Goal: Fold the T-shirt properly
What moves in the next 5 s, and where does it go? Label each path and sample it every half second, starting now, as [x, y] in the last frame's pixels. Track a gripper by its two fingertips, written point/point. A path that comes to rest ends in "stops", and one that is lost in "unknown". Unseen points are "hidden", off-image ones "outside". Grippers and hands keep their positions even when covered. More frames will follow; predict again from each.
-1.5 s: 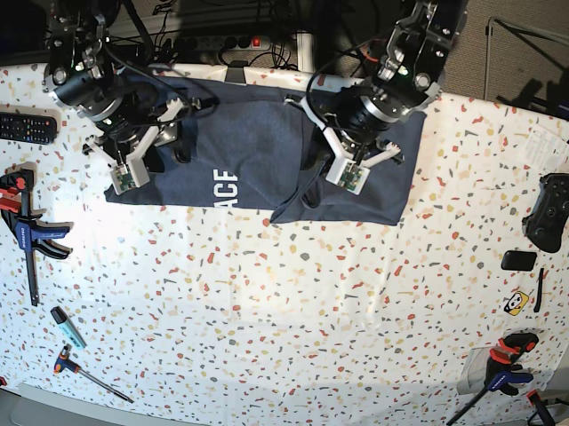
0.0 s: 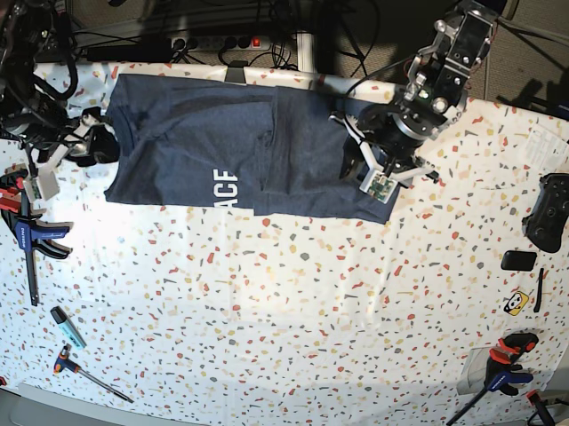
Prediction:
robot's right gripper: [117, 167]/[98, 174] [116, 163]/[99, 168] [115, 166]/[98, 171] [116, 160]/[94, 166] [120, 158]/[99, 164] [128, 151]/[107, 156] [129, 141]/[107, 146] [143, 138]/[121, 144] [142, 138]/[120, 144] [136, 137]/[114, 144] [129, 150]/[111, 152]

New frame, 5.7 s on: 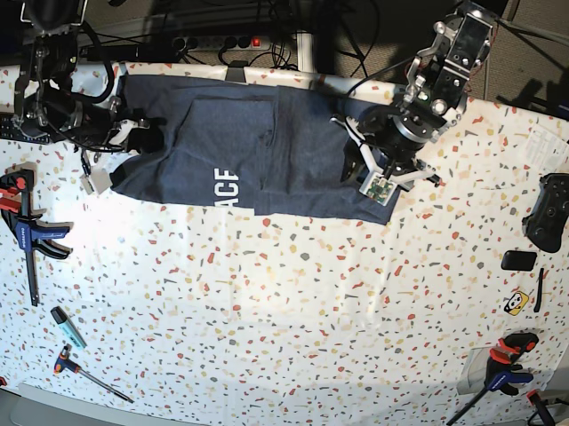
navy T-shirt with white lettering: [254, 146] [209, 160] [232, 165] [267, 172] [285, 173] [286, 168] [284, 167] [283, 167] [286, 175] [298, 193] [311, 202]
robot's left gripper: [366, 193]/[347, 182] [363, 205]/[343, 192] [376, 181]/[358, 169] [340, 169]/[323, 157] [340, 169]/[323, 157] [382, 189]/[365, 176] [378, 193]/[364, 184] [329, 128]/[326, 127] [326, 161]/[323, 160] [355, 228]/[353, 228] [357, 255]/[357, 255]
robot's right gripper: [157, 151]/[155, 151] [102, 169]/[101, 169] [145, 194]/[143, 195] [278, 201]/[276, 202] [361, 180]/[337, 199] [377, 212]/[353, 232] [285, 249]/[285, 249] [250, 229]/[250, 229] [239, 217]/[239, 217] [256, 183]/[256, 184] [288, 191]/[288, 192]

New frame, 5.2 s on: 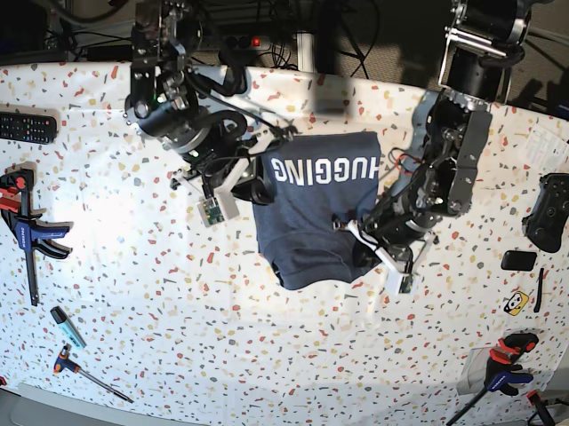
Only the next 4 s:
robot's left gripper: [356, 263]/[356, 263] [377, 208]/[376, 208] [389, 103]/[388, 103] [479, 70]/[479, 69] outside outside outside stops
robot's right gripper: [282, 203]/[281, 203] [211, 159]/[211, 160] [180, 57]/[180, 57] [182, 4]/[181, 4] outside outside outside stops

